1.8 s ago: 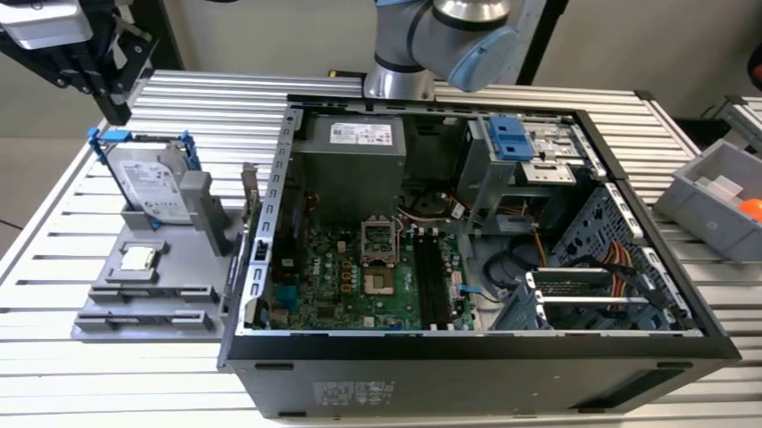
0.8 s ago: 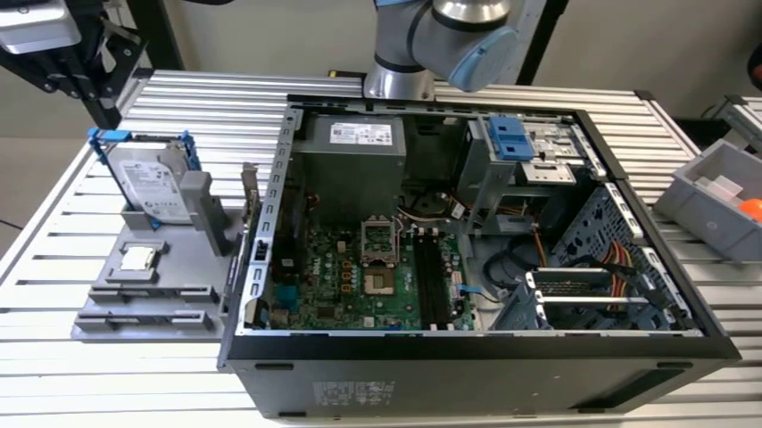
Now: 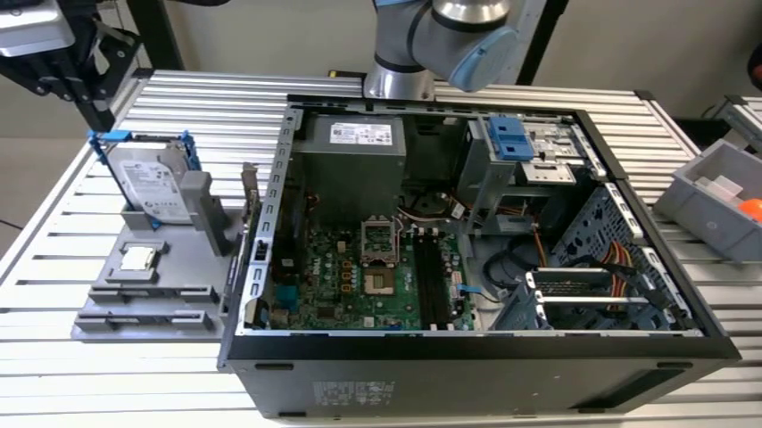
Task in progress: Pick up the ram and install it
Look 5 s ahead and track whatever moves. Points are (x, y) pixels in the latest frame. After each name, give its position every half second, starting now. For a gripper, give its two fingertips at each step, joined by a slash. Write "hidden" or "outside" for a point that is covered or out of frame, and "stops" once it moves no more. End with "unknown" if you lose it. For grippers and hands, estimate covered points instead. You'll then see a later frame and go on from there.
gripper: (105, 126)/(105, 126) (102, 127)/(102, 127) (99, 128)/(99, 128) (96, 129)/(96, 129) (92, 130)/(92, 130) (88, 132)/(88, 132) (85, 134)/(85, 134) (81, 135)/(81, 135) (78, 137)/(78, 137) stops

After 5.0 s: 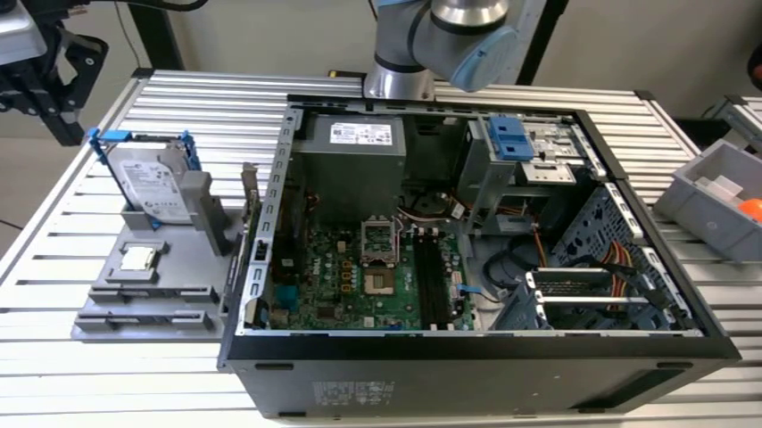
gripper: (74, 139)/(74, 139) (71, 140)/(71, 140) (69, 140)/(69, 140) (68, 141)/(68, 141) (66, 143)/(66, 143) (64, 145)/(64, 145) (65, 146)/(65, 146) (66, 147)/(66, 147) (68, 150)/(68, 150) (70, 155)/(70, 155) (72, 161)/(72, 161)

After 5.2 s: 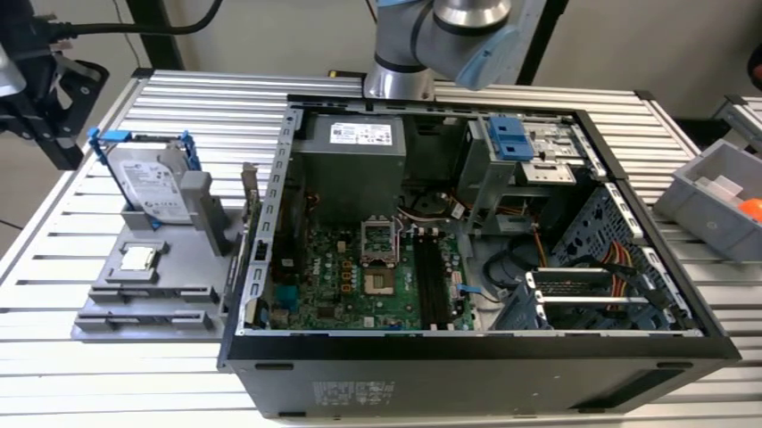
gripper: (73, 163)/(73, 163) (74, 168)/(74, 168) (75, 174)/(75, 174) (77, 178)/(77, 178) (82, 180)/(82, 180) (83, 181)/(83, 181) (82, 184)/(82, 184) stops

